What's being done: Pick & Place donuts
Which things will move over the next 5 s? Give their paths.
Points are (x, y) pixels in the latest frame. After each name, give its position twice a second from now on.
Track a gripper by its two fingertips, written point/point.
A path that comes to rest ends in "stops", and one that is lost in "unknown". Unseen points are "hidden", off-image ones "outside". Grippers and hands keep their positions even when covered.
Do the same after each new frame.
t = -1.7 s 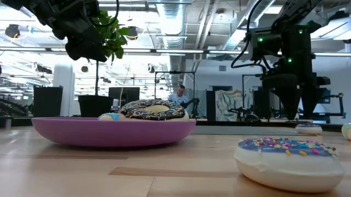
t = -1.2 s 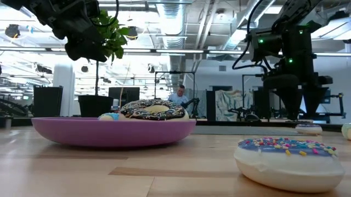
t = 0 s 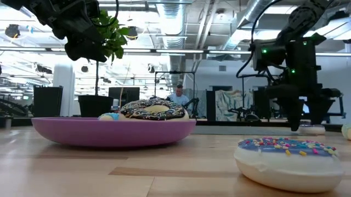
small white donut with purple icing: (311, 130) (311, 130) (311, 130) (311, 130) (310, 130) (307, 121) (260, 102) (185, 78) hidden hidden hidden
robot's left gripper: (107, 60)/(104, 44) (107, 60)/(104, 43) (107, 60)/(104, 43) (106, 60)/(104, 44) (107, 60)/(104, 44) (107, 60)/(104, 44) (107, 60)/(104, 44) (107, 60)/(104, 43) (105, 47)/(99, 30) (102, 47)/(95, 29) (101, 47)/(93, 29)
robot's right gripper: (296, 131)/(316, 130) (301, 136)/(321, 133) (302, 136)/(320, 133) (303, 136)/(320, 134) (304, 136)/(318, 134) (304, 133)/(315, 131) (253, 98)/(262, 102) (169, 52)/(175, 60) (140, 102)/(148, 105) (143, 116)/(152, 118) (142, 116)/(154, 118)

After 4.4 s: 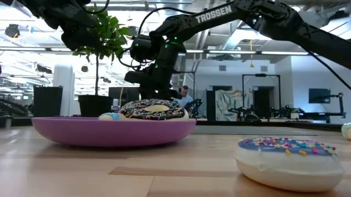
robot's left gripper: (103, 46)/(96, 28) (101, 47)/(93, 29) (101, 47)/(93, 28) (100, 46)/(91, 27) (100, 46)/(92, 27) (102, 39)/(93, 19) (128, 34)/(116, 18) (208, 31)/(201, 14) (244, 81)/(228, 87) (269, 93)/(265, 98) (315, 125)/(343, 143)
robot's right gripper: (144, 116)/(152, 118) (142, 116)/(154, 118) (145, 106)/(158, 109) (169, 78)/(179, 81) (175, 51)/(177, 53) (176, 56)/(176, 56) (292, 81)/(292, 81) outside outside (350, 90)/(350, 90) (350, 91)/(350, 91)

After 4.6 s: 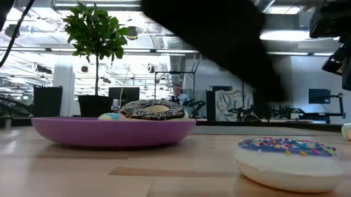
white donut with blue-purple icing and sprinkles: (289, 164) (287, 164) (286, 165) (284, 165) (283, 161) (256, 126) (219, 90) (176, 83) hidden hidden hidden
robot's left gripper: (278, 101)/(278, 108) (313, 126)/(343, 143) (336, 160)/outside (289, 172)/outside (283, 179)/outside (262, 146)/(268, 155) (233, 89)/(232, 89) (165, 95)/(163, 91) (131, 115)/(131, 115) (134, 115)/(133, 115) (136, 115)/(135, 115)
robot's right gripper: (350, 90)/(350, 90) (349, 90)/(349, 90) outside outside outside outside (348, 89)/(348, 89) (324, 88)/(324, 88) (290, 88)/(290, 88) (262, 78)/(262, 78) (258, 79)/(258, 79)

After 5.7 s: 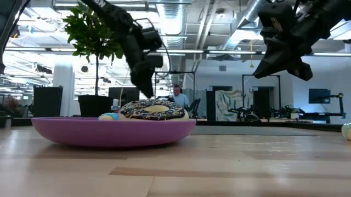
robot's left gripper: (149, 99)/(151, 98) (174, 79)/(176, 67) (201, 49)/(201, 31) (181, 65)/(179, 57) (126, 55)/(105, 37) (96, 51)/(74, 38) (89, 46)/(71, 35) (89, 49)/(70, 37) stops
robot's right gripper: (255, 78)/(255, 78) (255, 78)/(255, 78) (255, 77)/(255, 77) (258, 78)/(258, 78) (275, 59)/(275, 59) (277, 62)/(277, 62) (286, 77)/(286, 77) (331, 85)/(332, 86) outside outside outside

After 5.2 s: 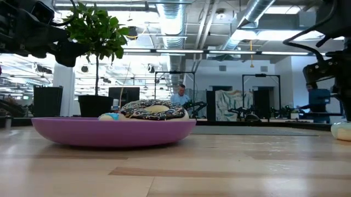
large donut with pale green icing: (350, 132) (331, 105) (236, 84) (141, 64) (92, 76) (88, 89) (87, 91) (89, 104) (94, 113) (98, 114) (98, 114)
purple plate: (114, 131) (114, 131) (114, 131) (114, 131) (114, 131) (114, 131) (114, 131) (123, 132) (132, 132) (135, 132) (135, 132)
chocolate donut with sprinkles: (154, 113) (154, 113) (154, 113) (154, 113) (154, 113) (154, 113) (154, 113) (162, 113) (171, 114) (174, 115) (174, 115)
donut with light blue icing: (120, 120) (120, 120) (120, 120) (120, 120) (120, 120) (120, 120) (120, 120) (126, 121) (134, 121) (137, 121) (137, 121)
robot's right gripper: outside (328, 112)/(326, 113) (219, 44)/(220, 50) (136, 58)/(141, 63) (96, 87)/(106, 92) (97, 97)/(107, 101) (94, 95)/(102, 99) (95, 106)/(104, 109) (94, 118)/(111, 121) (100, 94)/(119, 105) (117, 57)/(129, 68)

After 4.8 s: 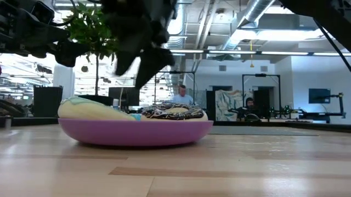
robot's right gripper: (120, 75)/(136, 88) (124, 69)/(125, 69) (151, 71)/(151, 71) (233, 62)/(233, 62) (262, 53)/(262, 53) (282, 43)/(282, 43) (281, 46)/(281, 47) stops

